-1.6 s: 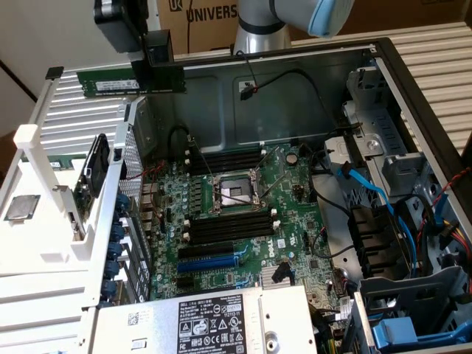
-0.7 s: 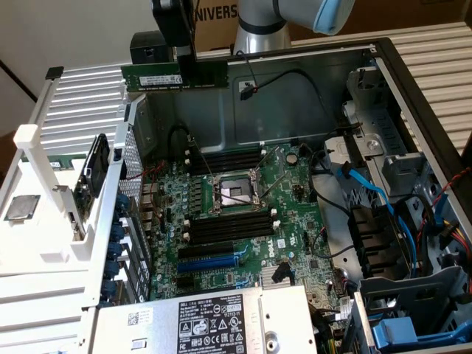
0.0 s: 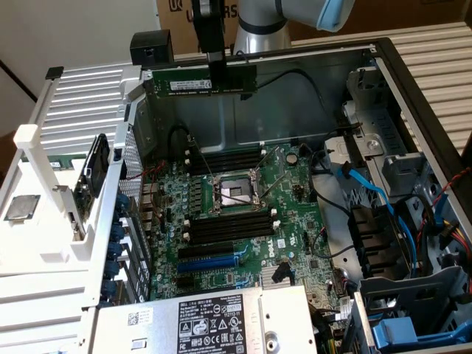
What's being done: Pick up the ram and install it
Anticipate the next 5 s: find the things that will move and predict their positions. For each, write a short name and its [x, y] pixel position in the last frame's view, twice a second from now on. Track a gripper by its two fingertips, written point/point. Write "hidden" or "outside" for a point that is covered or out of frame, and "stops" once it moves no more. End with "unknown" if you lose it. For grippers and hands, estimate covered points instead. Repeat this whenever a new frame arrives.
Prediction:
green RAM stick: [205, 82] [211, 89] [215, 94] [215, 95] [216, 97] [216, 97] [216, 97] [215, 98] [214, 100] [214, 101] [214, 106]
black robot gripper: [220, 88]/[219, 84] [226, 95]/[225, 91] [230, 99]/[229, 95] [229, 101]/[229, 97] [230, 103]/[229, 98] [230, 103]/[229, 99] [230, 103]/[229, 99] [230, 104]/[229, 99] [229, 105]/[228, 101] [229, 107]/[228, 103] [229, 111]/[228, 107]

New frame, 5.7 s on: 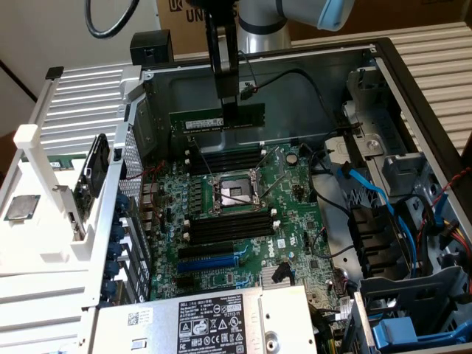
green RAM stick: [218, 119] [219, 126] [221, 138] [223, 153] [225, 167] [226, 177] [228, 184] [229, 191] [229, 194] [230, 198] [230, 201]
black robot gripper: [231, 124]/[230, 119] [233, 131]/[232, 126] [235, 143]/[234, 139] [237, 157]/[237, 152] [239, 171]/[238, 167] [240, 180]/[239, 176] [242, 187]/[241, 183] [243, 194]/[242, 189] [242, 197]/[242, 193] [242, 201]/[241, 196] [242, 204]/[241, 200]

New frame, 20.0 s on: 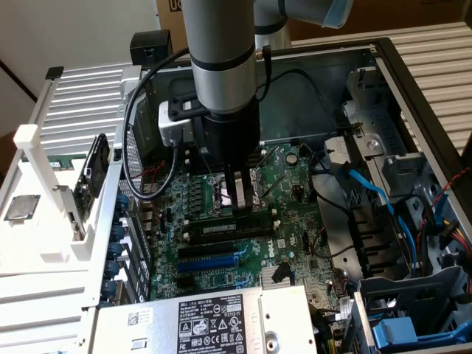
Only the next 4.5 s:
black robot gripper: [243, 229]/[242, 224] [243, 230]/[242, 225] [243, 231]/[242, 226] [243, 231]/[242, 225] [243, 232]/[242, 225] [242, 230]/[241, 222] [239, 224]/[239, 218] [238, 221]/[237, 215] stops

